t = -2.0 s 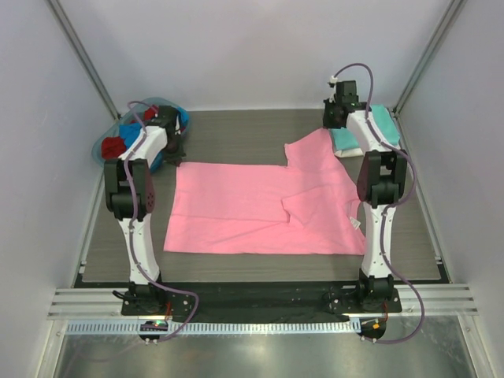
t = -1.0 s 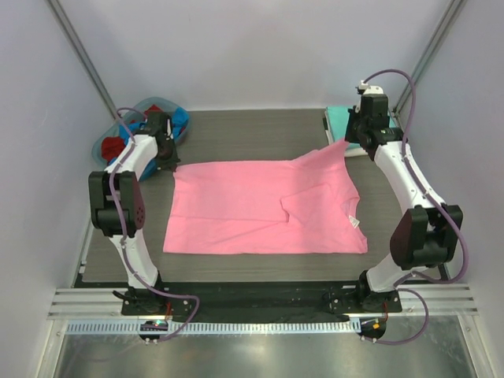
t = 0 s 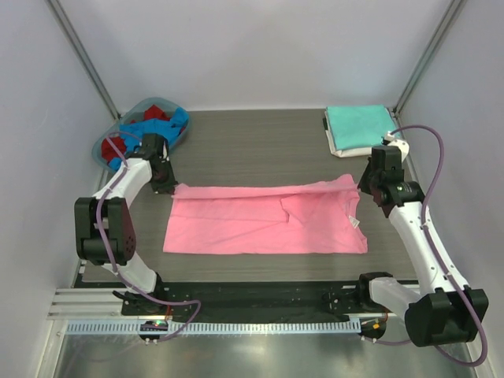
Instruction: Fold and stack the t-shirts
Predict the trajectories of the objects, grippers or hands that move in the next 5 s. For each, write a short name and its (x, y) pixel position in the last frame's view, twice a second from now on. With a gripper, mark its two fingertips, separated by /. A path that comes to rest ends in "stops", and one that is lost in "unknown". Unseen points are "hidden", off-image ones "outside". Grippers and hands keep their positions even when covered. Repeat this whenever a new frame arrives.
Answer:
robot's left gripper: (173, 193)/(173, 193) (171, 197)/(171, 197) (169, 207)/(172, 205) (174, 198)/(181, 196) (174, 198)/(182, 195) (202, 192)/(211, 190) (206, 195)/(215, 192) (208, 195)/(216, 193) (248, 211)/(257, 209) (273, 219)/(282, 217) (281, 229)/(290, 227)
robot's right gripper: (367, 182)/(367, 182) (370, 195)/(370, 195) (365, 210)/(368, 213) (350, 195)/(355, 199) (327, 201)/(335, 205) (316, 204)/(326, 206) (316, 205)/(317, 205) (300, 223)/(303, 224) (316, 221)/(321, 223) (318, 213)/(321, 214) (312, 225)/(315, 226)

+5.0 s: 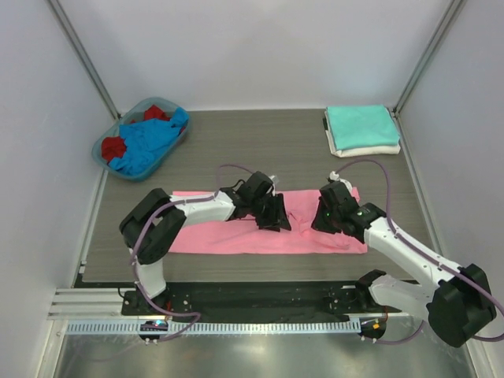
robot's left gripper: (282, 230)/(291, 228) (293, 231)/(301, 228) (302, 230)/(309, 227) (299, 232)/(300, 232) (291, 232)/(295, 231) (288, 233)/(294, 232) (289, 234)/(296, 233) (294, 233)/(297, 233) (283, 222)/(290, 221) (241, 201)/(247, 199) (240, 192)/(246, 190)
robot's right gripper: (312, 225)/(316, 226) (332, 228)/(336, 230) (339, 226)/(343, 229) (340, 232)/(345, 235) (336, 236)/(344, 243) (336, 240)/(343, 248) (338, 242)/(343, 252) (340, 245)/(345, 256) (339, 220)/(345, 229) (319, 203)/(324, 207) (321, 195)/(325, 199)

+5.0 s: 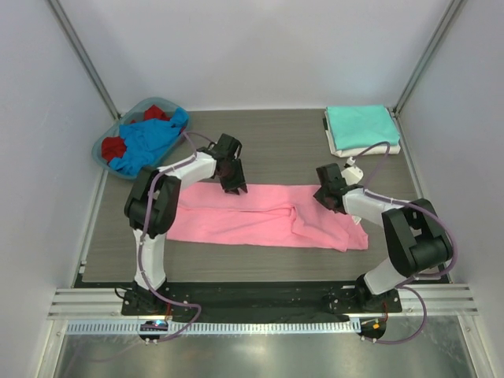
pink t-shirt: (267, 215) (269, 204) stops
robot's left gripper: (240, 193)/(246, 191) (222, 183)/(228, 182) (180, 196)/(181, 195) (178, 203)/(179, 202) (221, 184)/(230, 182) (273, 211)/(282, 210) (289, 221)/(298, 220) (292, 216)/(299, 216) (296, 217)/(296, 217) (297, 216)/(297, 216) (294, 223)/(294, 223)
robot's right gripper: (321, 197)/(325, 200) (317, 187)/(321, 190) (316, 182)/(321, 187) (327, 190)/(334, 196) (346, 215)/(353, 224) (345, 225)/(352, 234) (344, 232)/(345, 234) (344, 228)/(344, 228) (344, 226)/(344, 226) (348, 225)/(348, 225) (348, 227)/(348, 227)

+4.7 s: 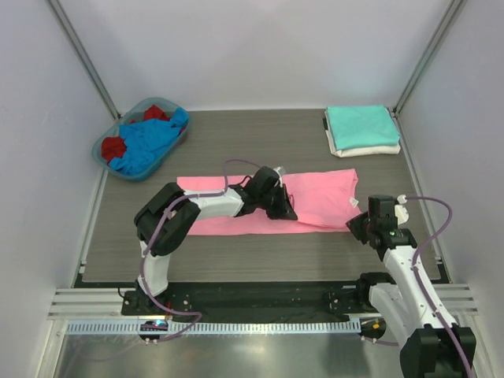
robot's left gripper: (297, 218)/(297, 218) (294, 222)/(294, 222) (293, 223)/(293, 223) (293, 223)/(293, 223) (293, 224)/(293, 224) (291, 226)/(291, 226) (293, 223)/(293, 223) (294, 214)/(294, 214) (298, 195)/(300, 194) (287, 184)/(291, 181) (277, 203)/(283, 202)
robot's right gripper: (348, 224)/(348, 224) (346, 229)/(346, 229) (348, 227)/(348, 227) (349, 228)/(349, 228) (350, 230)/(350, 230) (347, 235)/(347, 235) (349, 228)/(349, 228) (348, 215)/(348, 215) (346, 204)/(346, 204) (345, 189)/(345, 190) (342, 179)/(346, 184)

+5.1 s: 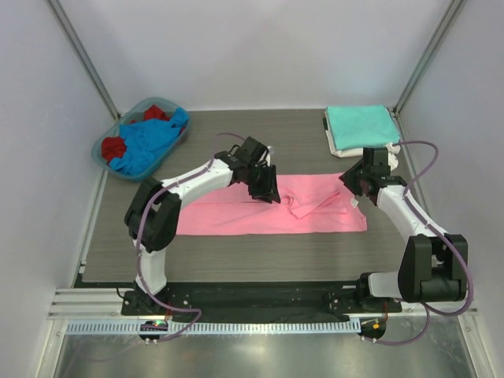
robot's left gripper: (273, 201)/(280, 200) (250, 195)/(257, 195) (248, 201)/(255, 200) (248, 202)/(255, 201) (248, 202)/(255, 202) (256, 211)/(261, 210) (253, 209)/(258, 207) (246, 202)/(251, 200) stops
robot's right gripper: (341, 178)/(345, 183) (319, 202)/(324, 208) (314, 203)/(319, 209) (313, 202)/(318, 207) (310, 191)/(314, 196) (307, 184)/(311, 188) (312, 192)/(315, 196) (304, 207)/(308, 212) (299, 209)/(303, 215) stops

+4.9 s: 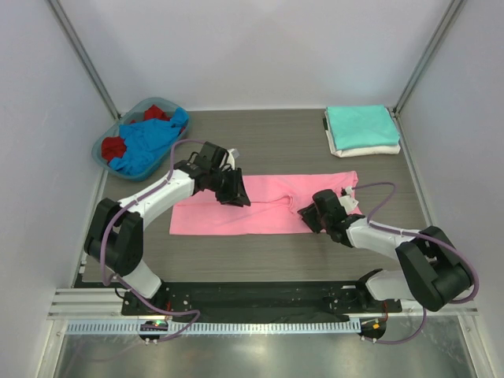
robot's left gripper: (245, 205)/(250, 204) (246, 205)/(250, 204) (246, 204)/(251, 203) (248, 204)/(252, 203) (248, 206)/(253, 205) (272, 203)/(277, 202) (297, 203)/(301, 201) (294, 199)/(298, 198) (291, 195)/(295, 193) (277, 195)/(281, 193) (257, 190)/(261, 188)
robot's right gripper: (300, 212)/(304, 218) (301, 211)/(303, 214) (301, 210)/(301, 210) (293, 193)/(293, 193) (289, 182)/(294, 184) (306, 185)/(306, 185) (325, 199)/(325, 199) (330, 208)/(332, 209) (341, 205)/(348, 212) (340, 208)/(347, 215) (346, 209)/(346, 209)

